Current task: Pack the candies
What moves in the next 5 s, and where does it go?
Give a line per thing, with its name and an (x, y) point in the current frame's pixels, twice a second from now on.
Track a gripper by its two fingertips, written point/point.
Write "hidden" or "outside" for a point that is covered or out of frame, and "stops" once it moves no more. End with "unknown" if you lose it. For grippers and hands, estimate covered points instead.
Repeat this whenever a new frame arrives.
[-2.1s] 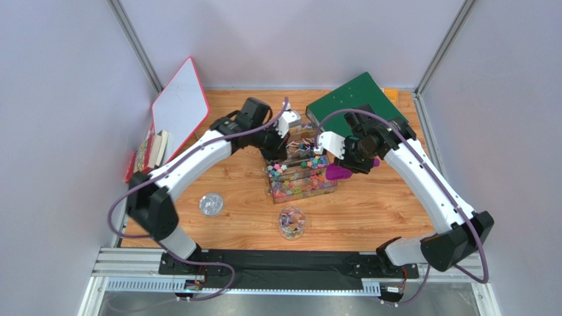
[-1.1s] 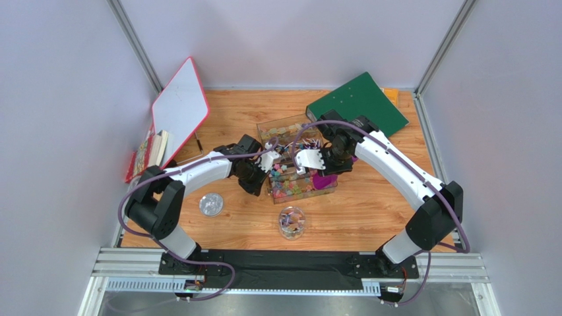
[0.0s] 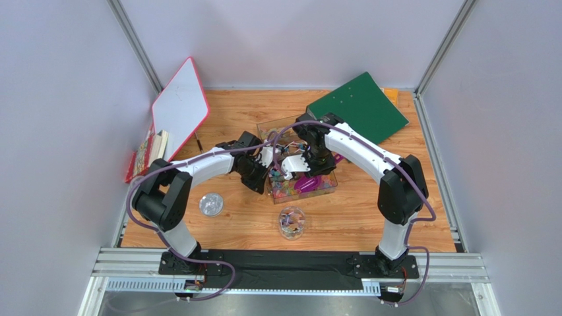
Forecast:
purple plastic scoop: (315, 178) (308, 180) (305, 185) (300, 190) (297, 191) (295, 192) (297, 190) (303, 184) (319, 198) (328, 208) (325, 208)
small purple candy: hidden hidden hidden hidden hidden hidden hidden (227, 213) (221, 220) (218, 225) (218, 225)
robot's left gripper: (263, 193)/(263, 193) (264, 195)/(264, 195) (262, 196)/(262, 196) (263, 190)/(263, 190) (252, 182)/(263, 191) (248, 169)/(258, 180) (245, 166)/(253, 176) (243, 155)/(252, 166) (240, 152)/(250, 164) (241, 147)/(251, 159) (240, 152)/(251, 164)
robot's right gripper: (327, 172)/(325, 168) (318, 176)/(316, 172) (314, 185)/(313, 181) (311, 194)/(312, 190) (312, 194)/(312, 189) (310, 195)/(309, 190) (312, 193)/(312, 188) (320, 189)/(320, 184) (342, 205)/(341, 199) (350, 205)/(348, 199) (348, 201)/(346, 196)

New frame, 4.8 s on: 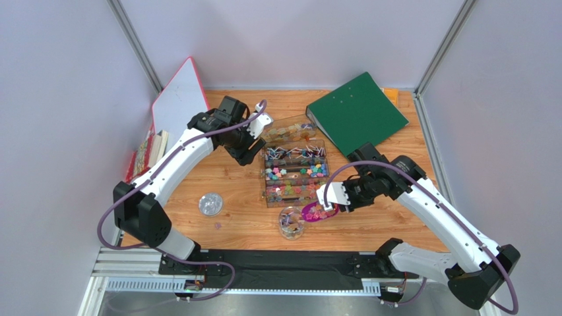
purple plastic scoop: (327, 209) (322, 207) (320, 206) (324, 202) (368, 176) (392, 166) (401, 165) stops
robot's left gripper: (241, 150)/(252, 163) (240, 155)/(251, 167) (241, 157)/(252, 169) (242, 154)/(253, 166) (233, 133)/(251, 149) (241, 142)/(256, 155) (247, 136)/(263, 153) (254, 130)/(267, 150) (215, 180)/(217, 204) (211, 190)/(214, 211) (211, 188)/(213, 210)
robot's right gripper: (349, 204)/(347, 198) (345, 199)/(342, 193) (341, 197)/(338, 191) (341, 195)/(339, 189) (380, 185)/(384, 181) (402, 172)/(407, 172) (404, 175)/(409, 175) (402, 173)/(415, 173) (392, 165)/(415, 165) (387, 164)/(410, 160) (381, 170)/(405, 165)

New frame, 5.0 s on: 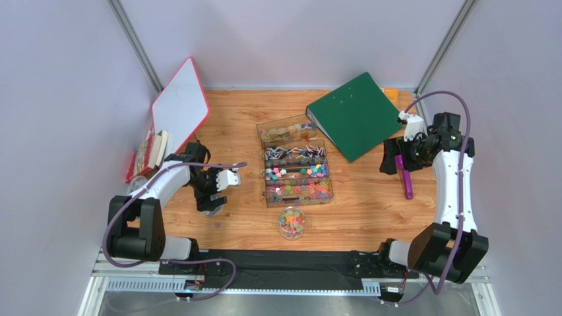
round silver lid: (211, 204) (211, 204) (211, 204) (211, 204) (211, 203) (211, 201) hidden hidden (291, 220) stops
robot's left gripper: (211, 189)/(213, 210) (211, 191)/(213, 212) (210, 192)/(213, 213) (209, 198)/(211, 219) (209, 194)/(213, 214) (220, 177)/(222, 200) (272, 184)/(265, 208) (291, 199)/(283, 223) (297, 208)/(290, 231) (294, 209)/(288, 232) (291, 207)/(285, 232)
robot's right gripper: (381, 170)/(405, 165) (379, 174)/(402, 169) (377, 175)/(400, 170) (376, 177)/(398, 172) (374, 179)/(397, 174) (374, 178)/(396, 173) (373, 182)/(396, 176) (371, 190)/(393, 183) stops

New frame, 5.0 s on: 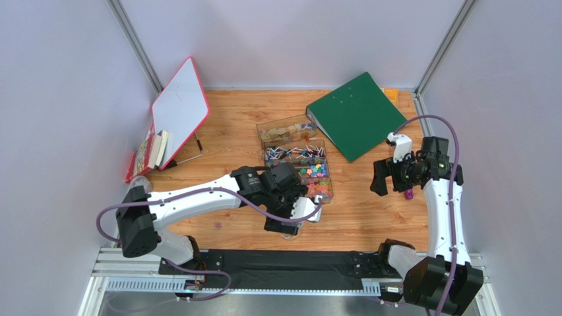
clear round jar: (290, 222) (290, 222) (290, 222) (290, 222) (290, 222) (287, 223) (286, 223) (286, 222) (286, 221) (302, 215) (323, 214)
round silver lid: (289, 219) (289, 219) (289, 219) (289, 219) (289, 220) (287, 221) (286, 220) (286, 219) (286, 217) (302, 212) (324, 211)
robot's left gripper: (291, 205)/(284, 231) (259, 194)/(259, 194) (243, 195)/(243, 195) (243, 198)/(243, 198) (243, 197)/(243, 197) (243, 197)/(243, 197) (251, 205)/(251, 205) (261, 219)/(268, 232) (262, 228)/(270, 240) (291, 213)/(301, 230) (315, 213)/(324, 236)
robot's right gripper: (371, 188)/(394, 181) (345, 196)/(345, 196) (299, 215)/(299, 215) (288, 216)/(288, 216) (290, 221)/(290, 221) (288, 224)/(288, 224) (286, 219)/(286, 219) (327, 171)/(340, 148) (346, 173)/(362, 150) (358, 174)/(377, 154) (355, 197)/(368, 177)

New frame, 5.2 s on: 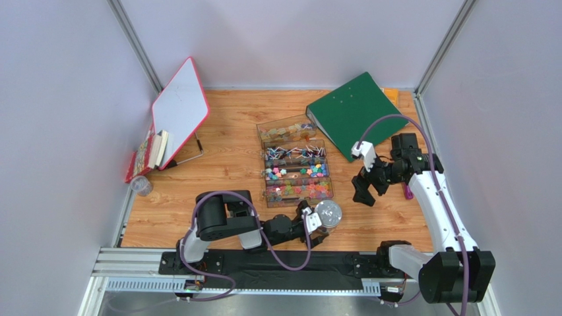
clear round jar: (327, 215) (333, 214) (338, 211) stops
round silver lid: (328, 213) (335, 210) (340, 208) stops
robot's left gripper: (320, 211)/(329, 234) (328, 208)/(339, 230) (334, 205)/(347, 226) stops
robot's right gripper: (354, 200)/(365, 180) (356, 214)/(360, 191) (359, 227)/(357, 202) (359, 222)/(356, 197) (356, 221)/(351, 195) (354, 225)/(348, 199) (359, 235)/(354, 207) (355, 219)/(351, 193) (351, 221)/(345, 196) (358, 230)/(352, 203) (366, 237)/(361, 209)

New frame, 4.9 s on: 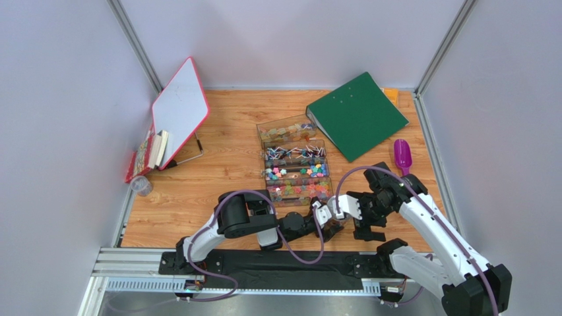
robot's right gripper: (366, 240)/(361, 213) (356, 216)/(351, 190) (352, 218)/(345, 193) (353, 222)/(345, 197) (361, 234)/(355, 207) (364, 229)/(361, 202) (350, 208)/(343, 183) (347, 216)/(338, 192) (350, 222)/(341, 198) (351, 226)/(345, 200) (352, 227)/(348, 201)

